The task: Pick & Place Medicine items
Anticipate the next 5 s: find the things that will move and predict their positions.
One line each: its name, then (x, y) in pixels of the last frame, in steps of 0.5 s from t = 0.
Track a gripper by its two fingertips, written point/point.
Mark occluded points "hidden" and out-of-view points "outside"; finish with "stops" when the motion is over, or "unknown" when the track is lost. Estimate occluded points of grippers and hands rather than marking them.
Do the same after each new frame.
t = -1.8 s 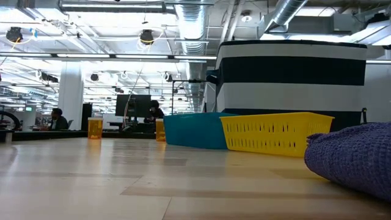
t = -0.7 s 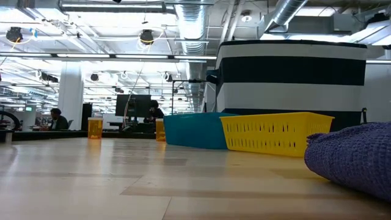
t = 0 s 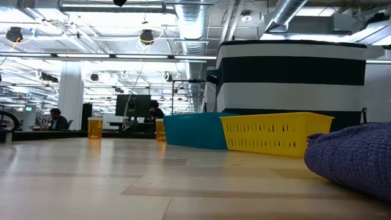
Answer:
robot's right gripper: outside outside outside outside outside outside/(256, 1) outside outside outside outside outside

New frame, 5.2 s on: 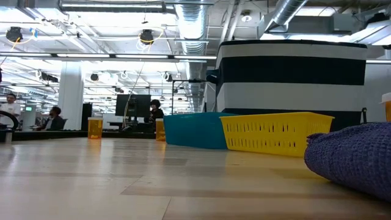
green rolled cloth: hidden hidden hidden hidden hidden hidden hidden hidden hidden (191, 61) (200, 91)
robot's left gripper: outside outside outside outside outside outside outside outside (154, 30)/(151, 21) (182, 74)/(185, 68) (190, 97)/(196, 92)

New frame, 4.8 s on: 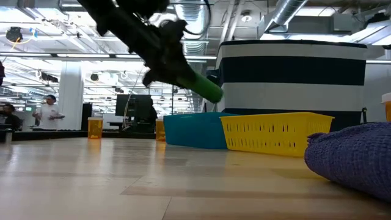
green rolled cloth: (199, 85) (201, 101) (205, 114) (207, 119) stops
robot's left gripper: (190, 89)/(196, 83) (192, 103)/(198, 98) (195, 101)/(205, 92) (198, 90)/(207, 80) (178, 35)/(182, 20) outside outside outside outside outside outside

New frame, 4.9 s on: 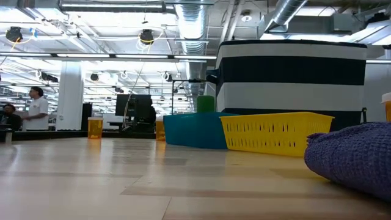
purple rolled cloth: (360, 159) (360, 159) (360, 159) (360, 159) (360, 159) (363, 159) (357, 161) (353, 151) hidden hidden hidden
robot's right gripper: outside outside outside (313, 84)/outside (301, 130)/outside (342, 184)/outside (367, 215)/outside outside outside outside outside

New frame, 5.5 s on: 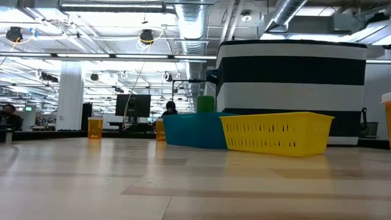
purple rolled cloth: hidden hidden hidden hidden hidden hidden (205, 27) (212, 48) (222, 75) (223, 92) (220, 104)
robot's left gripper: outside outside outside outside outside outside (200, 22)/(201, 11) (230, 34)/(234, 24) (232, 70)/(238, 65) (222, 87)/(229, 83) (221, 96)/(228, 93)

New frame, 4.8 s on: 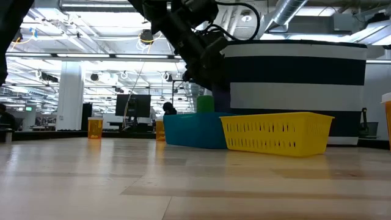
purple rolled cloth: (221, 98) (219, 111) (217, 117) (217, 119) stops
robot's left gripper: (221, 93)/(228, 90) (218, 102)/(225, 100) (217, 103)/(225, 101) (220, 100)/(229, 95) (201, 81)/(209, 77) (191, 92)/(195, 89) (198, 108)/(200, 106) (201, 110)/(204, 109) (203, 111)/(206, 109) (204, 111)/(205, 110) (205, 118)/(205, 118)

